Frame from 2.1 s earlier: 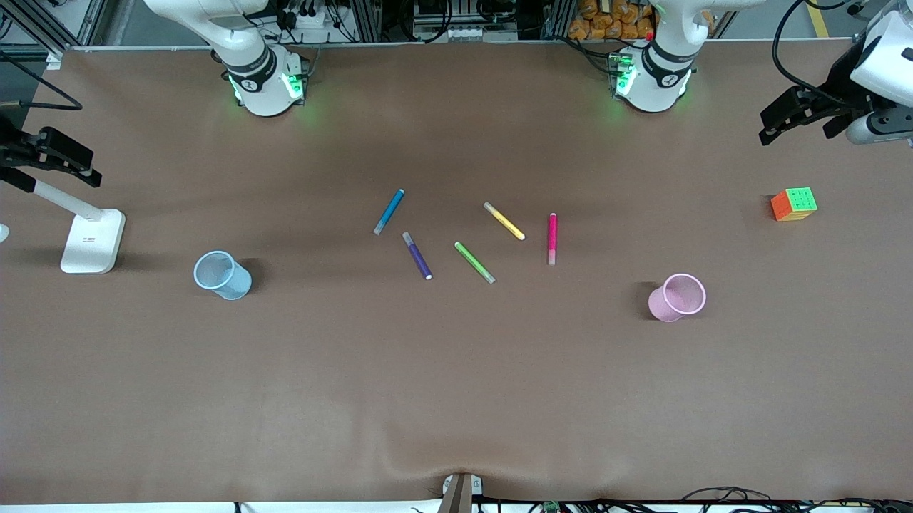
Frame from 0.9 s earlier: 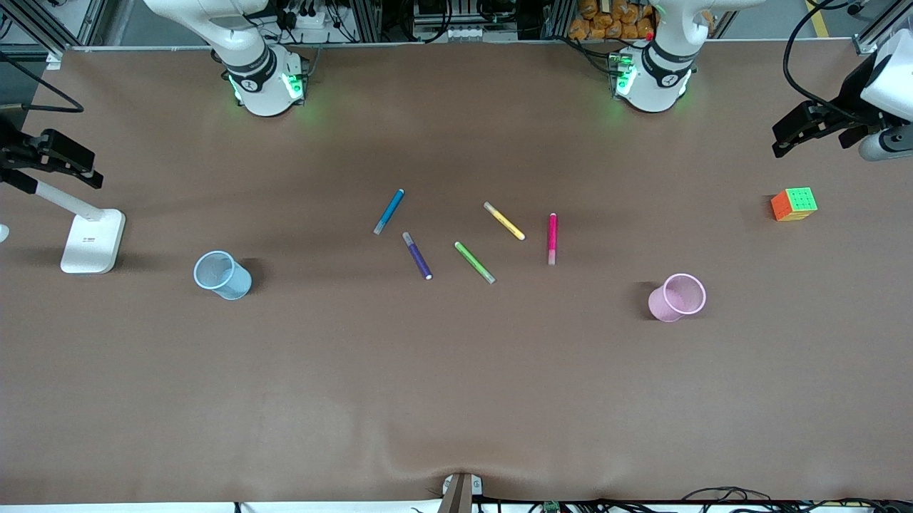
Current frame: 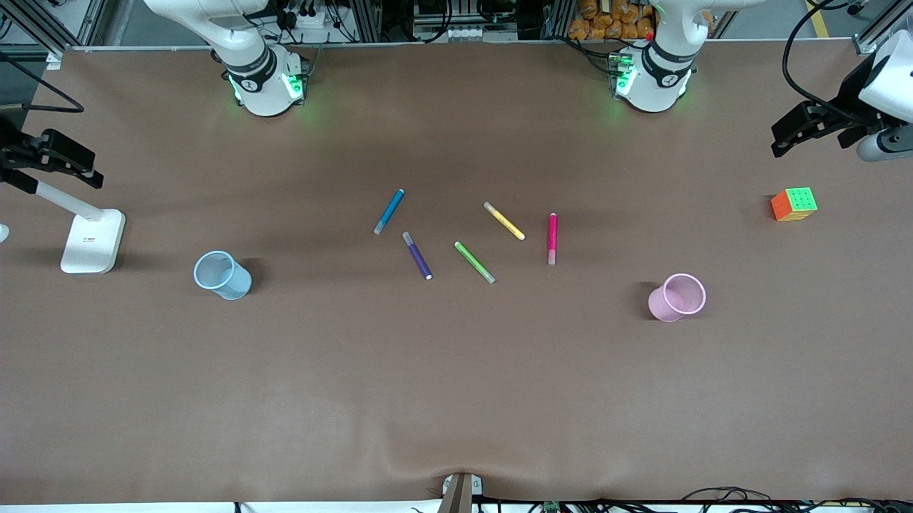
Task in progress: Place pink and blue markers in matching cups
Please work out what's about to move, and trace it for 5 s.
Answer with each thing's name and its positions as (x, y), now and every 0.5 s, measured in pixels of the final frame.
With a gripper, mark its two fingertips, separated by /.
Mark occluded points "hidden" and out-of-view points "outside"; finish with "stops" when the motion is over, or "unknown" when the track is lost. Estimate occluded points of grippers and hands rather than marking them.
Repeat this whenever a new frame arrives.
pink marker: (552, 239) (552, 239) (552, 239) (552, 239) (552, 239) (552, 239) (552, 239) (552, 239) (555, 240) (563, 240) (584, 247)
robot's left gripper: (779, 155)/(840, 145) (765, 162)/(826, 153) (706, 203)/(761, 200) (630, 245)/(678, 242) (572, 257)/(613, 252) (547, 256)/(577, 252) (541, 256)/(563, 254) (544, 256)/(561, 254) (549, 256)/(555, 255) (552, 258)/(558, 257) (582, 265)/(589, 264)
robot's right gripper: (40, 188)/(100, 183) (40, 188)/(100, 183) (40, 188)/(100, 183) (50, 196)/(108, 191) (57, 202)/(115, 197) (104, 210)/(159, 208) (178, 214)/(226, 220) (267, 216)/(310, 231) (327, 210)/(363, 228) (344, 213)/(376, 233) (355, 218)/(379, 234)

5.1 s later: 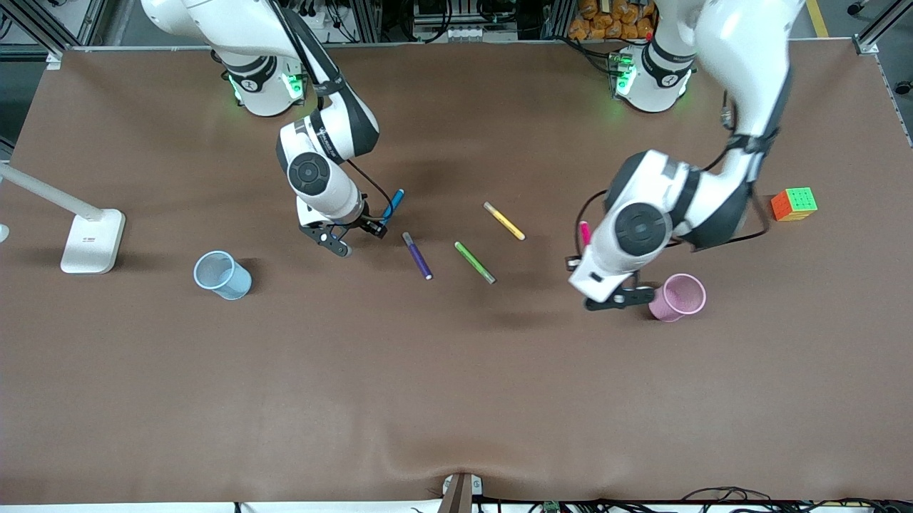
pink marker: (589, 249) (662, 274) (718, 302) (704, 317) (699, 317) (688, 306) (683, 302) stops
blue marker: (389, 211) (389, 211) (389, 211) (390, 211) (391, 212) (380, 216) (303, 244) (218, 275) (197, 289) (211, 283) (213, 281)
robot's left gripper: (589, 268)/(596, 266) (674, 292)/(682, 290) (729, 320)/(737, 317) (716, 334)/(723, 330) (711, 332)/(718, 328) (702, 322)/(709, 318) (696, 314)/(702, 310) (686, 320)/(717, 302) (696, 320)/(735, 298) (704, 308)/(748, 289) (721, 277)/(770, 265)
robot's right gripper: (356, 219)/(378, 232) (361, 221)/(380, 232) (368, 221)/(384, 231) (379, 222)/(384, 225) (379, 222)/(384, 225) (370, 227)/(375, 230) (286, 255)/(293, 257) (205, 290)/(214, 291) (182, 308)/(191, 307) (200, 301)/(208, 300) (205, 297)/(213, 296)

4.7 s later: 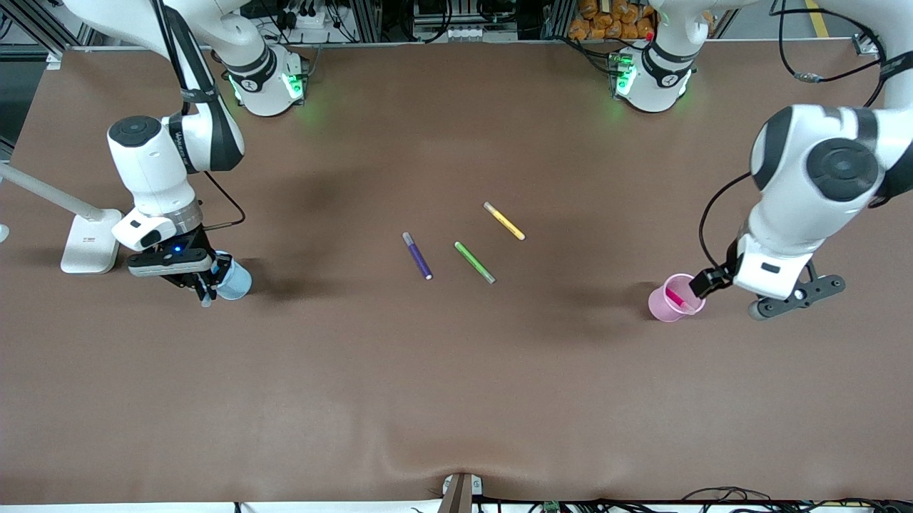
robot's left gripper: (704, 297)/(749, 279) (733, 265)/(785, 252) (742, 230)/(801, 219) (761, 187)/(824, 183) (760, 161)/(823, 158) (765, 153)/(827, 149) (764, 153)/(826, 149) (764, 153)/(827, 148) (769, 145)/(832, 140) (770, 135)/(833, 131) (769, 136)/(833, 131)
robot's right gripper: (203, 299)/(211, 298) (204, 297)/(212, 296) (195, 297)/(205, 296) (174, 297)/(218, 293) (164, 298)/(209, 302) (158, 291)/(203, 296) (138, 281)/(185, 288) (131, 286)/(179, 290) (102, 255)/(160, 254) (62, 211)/(120, 208) (85, 192)/(142, 189)

